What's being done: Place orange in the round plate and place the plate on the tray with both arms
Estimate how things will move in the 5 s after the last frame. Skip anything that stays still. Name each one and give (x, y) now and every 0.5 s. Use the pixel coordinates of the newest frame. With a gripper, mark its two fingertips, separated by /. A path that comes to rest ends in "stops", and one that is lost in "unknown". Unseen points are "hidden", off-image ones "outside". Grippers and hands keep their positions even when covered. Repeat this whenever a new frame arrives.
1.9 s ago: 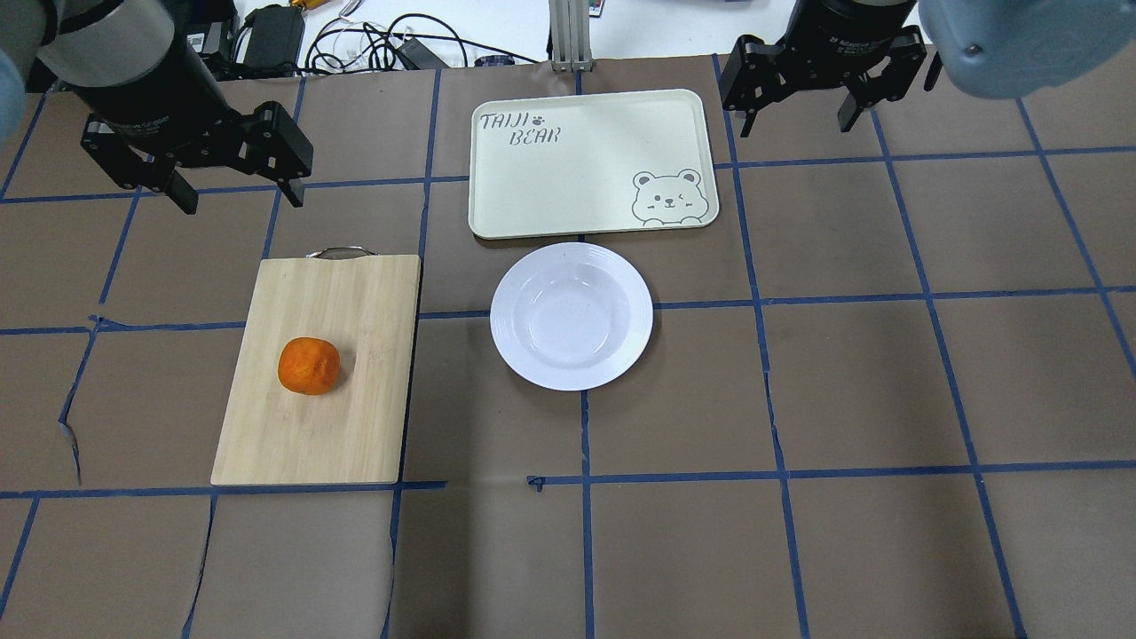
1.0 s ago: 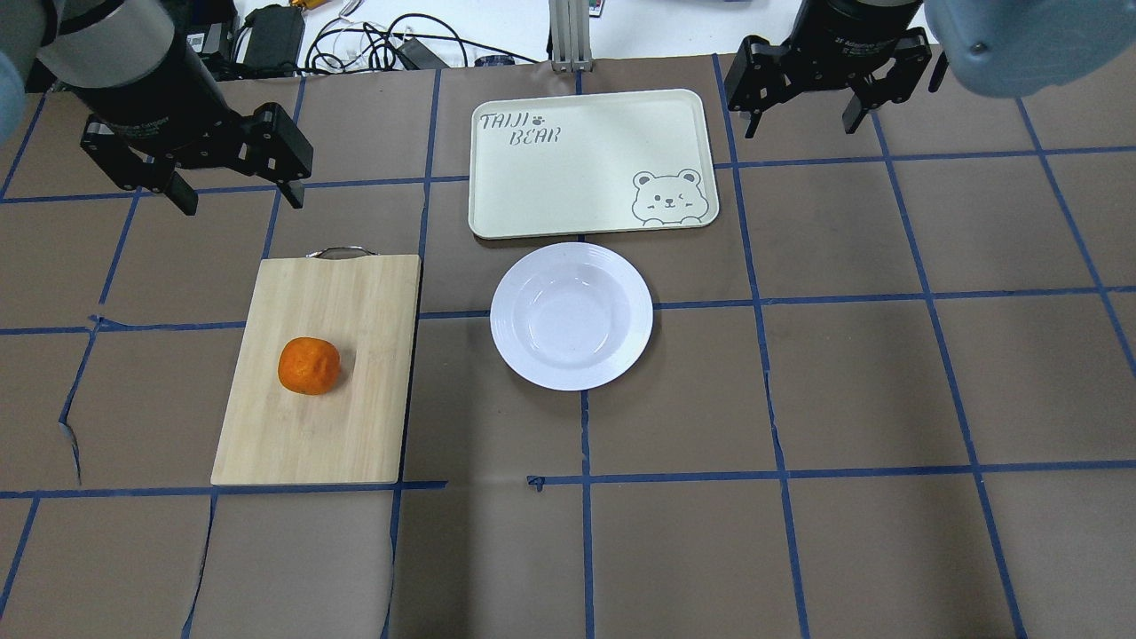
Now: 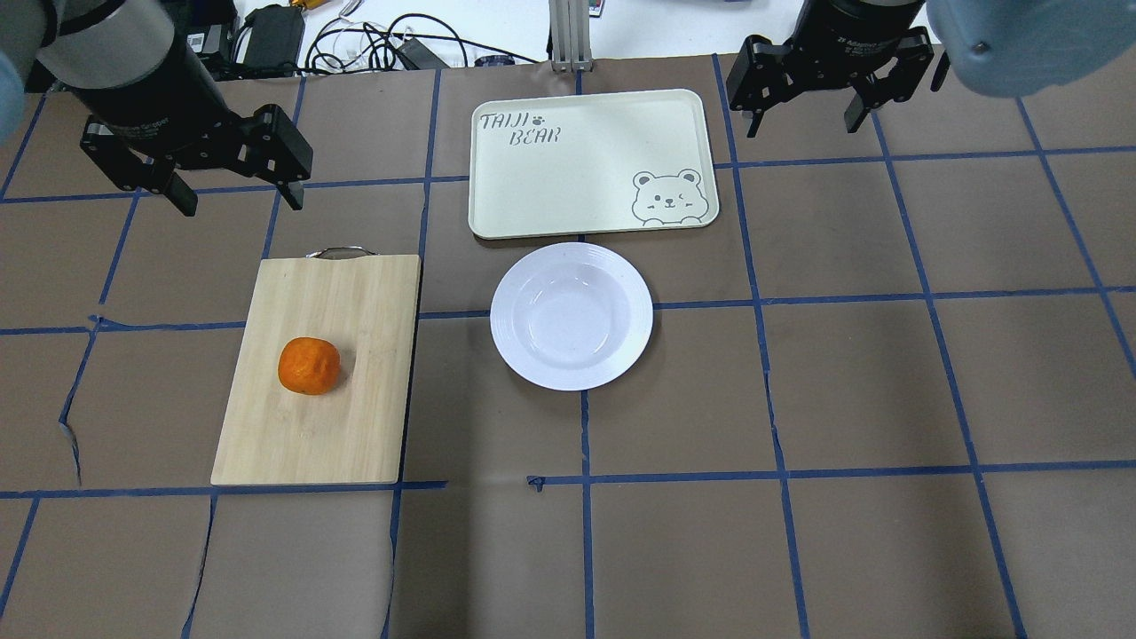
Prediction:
orange: (309, 366) (309, 366) (309, 366) (309, 366) (309, 366) (307, 350) (305, 328) (302, 307) (356, 257) (460, 244) (545, 262)
robot's left gripper: (197, 208)/(295, 201) (196, 207)/(293, 199) (209, 238)/(301, 229) (230, 323)/(305, 311) (266, 360)/(332, 349) (279, 365)/(342, 355) (294, 372)/(345, 364) (290, 324)/(337, 315) (329, 254)/(376, 239) (449, 251)/(493, 232) (544, 270)/(586, 248)

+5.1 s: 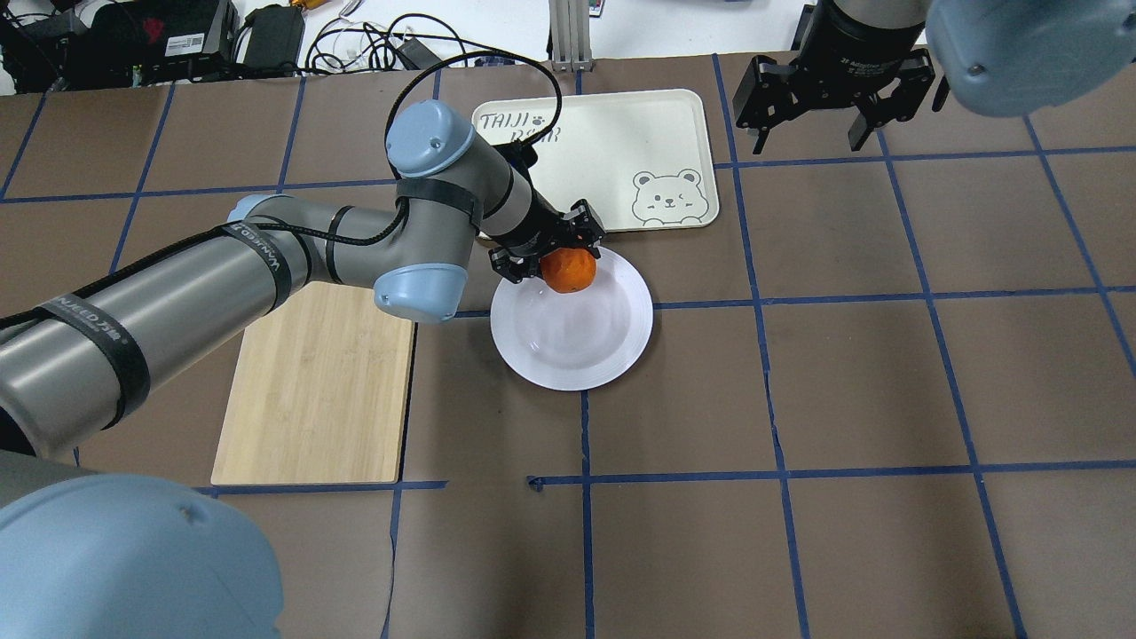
orange: (568, 268) (591, 325) (545, 319) (549, 302) (548, 296) (546, 294) (541, 294) (535, 293) (529, 276) (523, 247) (524, 218)
white round plate: (572, 316) (572, 316) (572, 316) (572, 316) (572, 316) (569, 316) (564, 315) (559, 314) (553, 298) (544, 269) (545, 240)
robot's left gripper: (552, 274)/(594, 252) (547, 272)/(600, 242) (487, 246)/(543, 217) (359, 200)/(432, 183) (245, 176)/(332, 162) (216, 173)/(309, 158) (214, 195)/(309, 181) stops
robot's right gripper: (758, 146)/(848, 143) (758, 146)/(847, 144) (724, 155)/(806, 161) (664, 219)/(730, 234) (615, 263)/(671, 283) (588, 294)/(643, 313) (589, 313)/(640, 331) (598, 322)/(623, 331) (605, 314)/(611, 317) (592, 277)/(596, 279) (597, 222)/(600, 225)

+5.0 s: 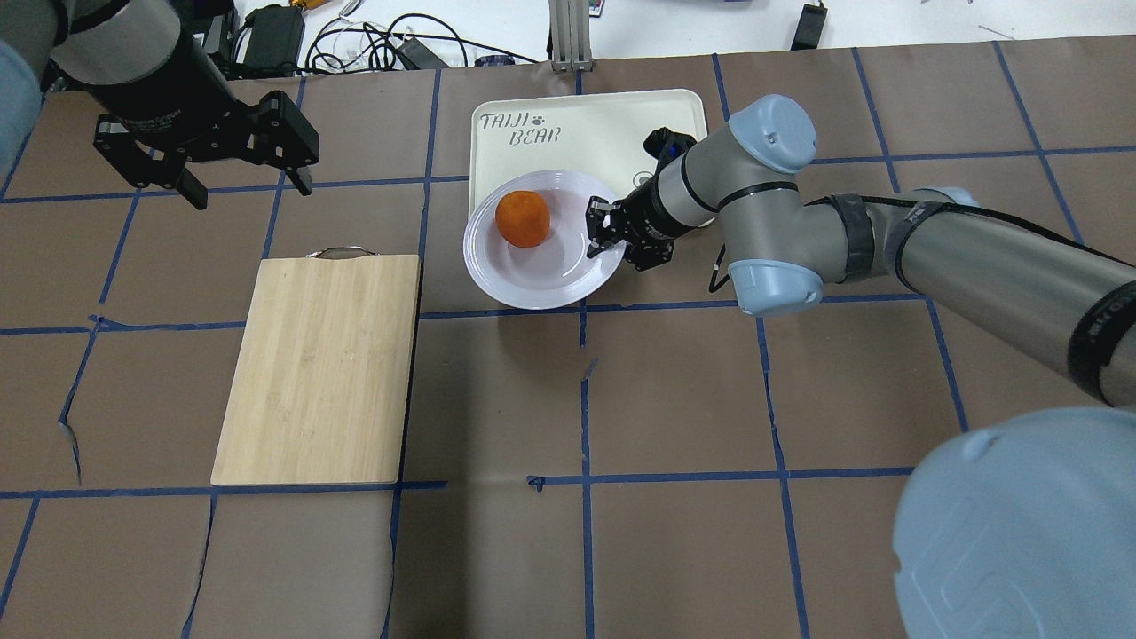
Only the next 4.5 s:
orange: (524, 218) (550, 148) (564, 139) (575, 140) stops
white round plate: (545, 240) (570, 167) (584, 156) (595, 156) stops
robot's right gripper: (597, 222)/(600, 225) (613, 172)/(616, 174) (635, 166)/(640, 170) (645, 129)/(681, 150) (689, 87)/(753, 105) (752, 111)/(841, 111) (768, 152)/(861, 144) (769, 159)/(861, 153) (760, 154)/(849, 152) (757, 152)/(846, 151)

